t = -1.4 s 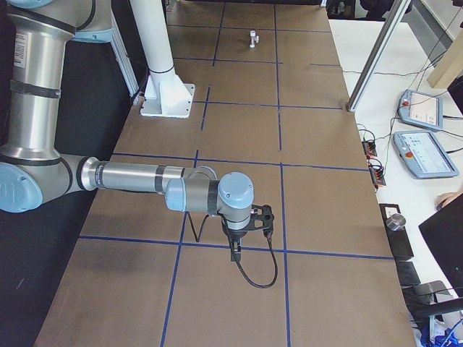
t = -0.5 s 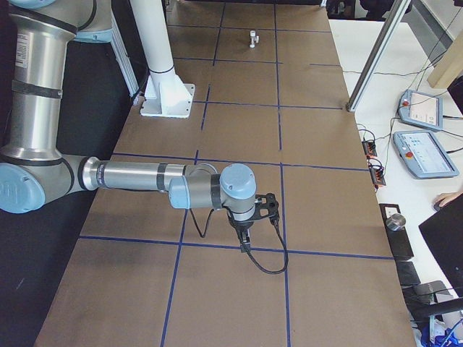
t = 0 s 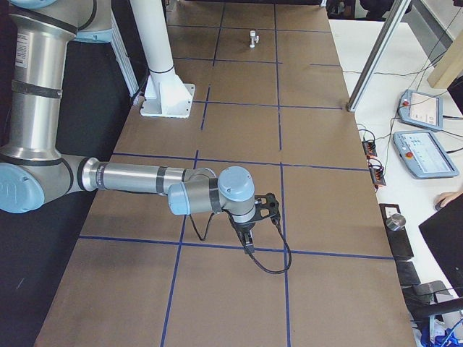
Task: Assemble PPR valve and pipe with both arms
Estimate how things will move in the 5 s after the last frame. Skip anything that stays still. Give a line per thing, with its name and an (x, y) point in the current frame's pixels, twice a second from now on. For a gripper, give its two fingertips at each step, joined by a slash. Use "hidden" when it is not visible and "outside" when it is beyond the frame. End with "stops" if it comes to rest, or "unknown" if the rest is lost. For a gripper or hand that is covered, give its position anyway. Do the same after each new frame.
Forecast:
white PPR valve: (253, 39) (253, 39) (253, 39) (253, 39) (253, 39) (253, 39) (254, 39) (254, 40) (256, 53) (258, 70) (258, 80)
robot's left gripper: outside/(260, 2) (264, 1)/(262, 6) (263, 12)/(262, 18) (259, 24)/(259, 30) (255, 33)/(254, 39) (253, 35)/(252, 41) (252, 38)/(251, 41) (255, 38)/(255, 42) (260, 51)/(259, 55) (257, 72)/(256, 77) (259, 91)/(258, 96)

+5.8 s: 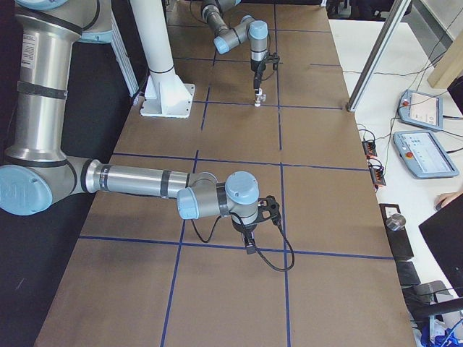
small chrome pipe fitting: hidden hidden hidden hidden (247, 197) (247, 197) (247, 197) (247, 197) (248, 197) (253, 185) (260, 155)
robot's left gripper: (260, 85)/(257, 95) (265, 60)/(261, 69) (277, 24)/(272, 32) outside/(261, 1) outside stops
robot's right gripper: (243, 224)/(250, 248) (247, 221)/(254, 244) (259, 213)/(266, 236) (270, 191)/(277, 213) (263, 176)/(269, 194) (246, 184)/(252, 201) (239, 190)/(244, 204) (243, 194)/(245, 199) (246, 193)/(248, 200) (249, 192)/(251, 197) (261, 165)/(263, 170)

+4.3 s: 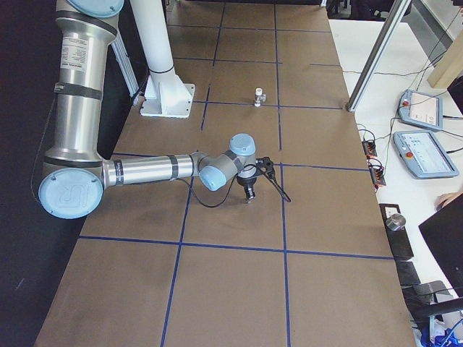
small chrome pipe fitting: (250, 197) (257, 167) (264, 137) (268, 110) (262, 90) (260, 82) stops
robot's right gripper: (248, 193)/(250, 198) (254, 181)/(255, 186) (270, 139)/(272, 143) (267, 102)/(268, 106) (260, 80)/(260, 83) (257, 76)/(257, 79) (259, 78)/(259, 81) stops

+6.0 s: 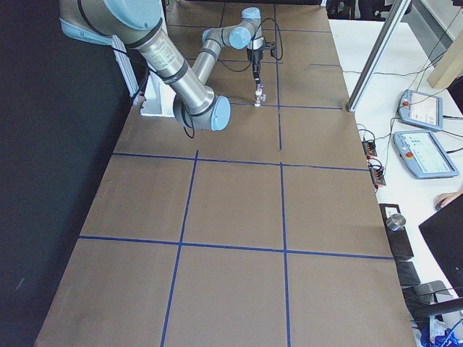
robot's right gripper: (258, 81)/(258, 84) (258, 81)/(258, 84) (259, 83)/(259, 86) (259, 84)/(258, 86) (258, 83)/(258, 86) (259, 79)/(258, 87) (268, 78)/(268, 88) (290, 104)/(294, 117) (295, 156)/(304, 173) (258, 205)/(265, 227) (236, 214)/(241, 238)

